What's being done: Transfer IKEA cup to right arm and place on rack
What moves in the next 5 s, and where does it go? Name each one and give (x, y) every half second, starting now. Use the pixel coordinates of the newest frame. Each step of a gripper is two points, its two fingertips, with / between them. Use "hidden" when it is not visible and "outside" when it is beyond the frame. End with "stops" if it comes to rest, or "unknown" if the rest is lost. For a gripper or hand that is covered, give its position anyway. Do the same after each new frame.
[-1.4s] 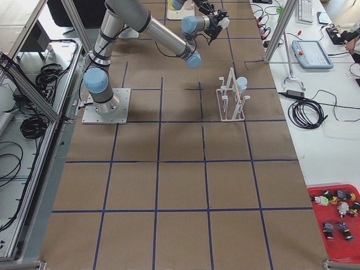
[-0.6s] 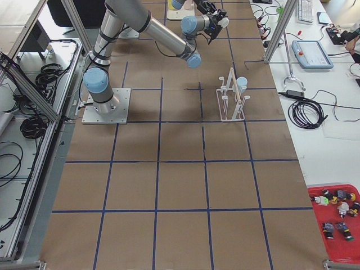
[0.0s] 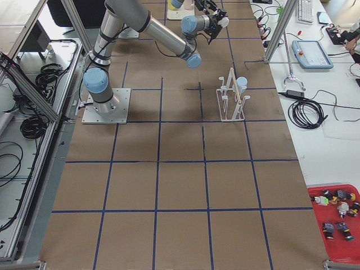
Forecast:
white IKEA cup: (223, 22) (231, 27) (240, 32) (246, 45) (253, 62) (251, 77) (250, 83) (251, 85) (251, 87) (250, 89) (248, 93)
robot's left gripper: (219, 14)/(210, 15) (222, 3)/(214, 3) outside outside outside outside outside outside outside stops
robot's right gripper: (227, 16)/(221, 26) (232, 19)/(227, 29) (242, 26)/(240, 38) (250, 36)/(252, 48) (256, 58)/(260, 68) (254, 73)/(259, 82) (252, 78)/(258, 88) (255, 81)/(261, 90) (254, 83)/(260, 93) (252, 85)/(258, 94) (250, 83)/(257, 96)

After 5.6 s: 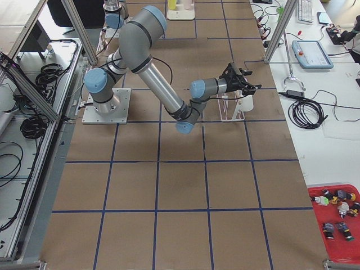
robot's right gripper: (253, 74)/(261, 87) (257, 61)/(265, 75) (251, 54)/(258, 70) (229, 54)/(233, 68) (196, 44)/(198, 58) (184, 40)/(187, 52) (183, 40)/(185, 51) (184, 39)/(186, 49) (180, 39)/(182, 49) stops

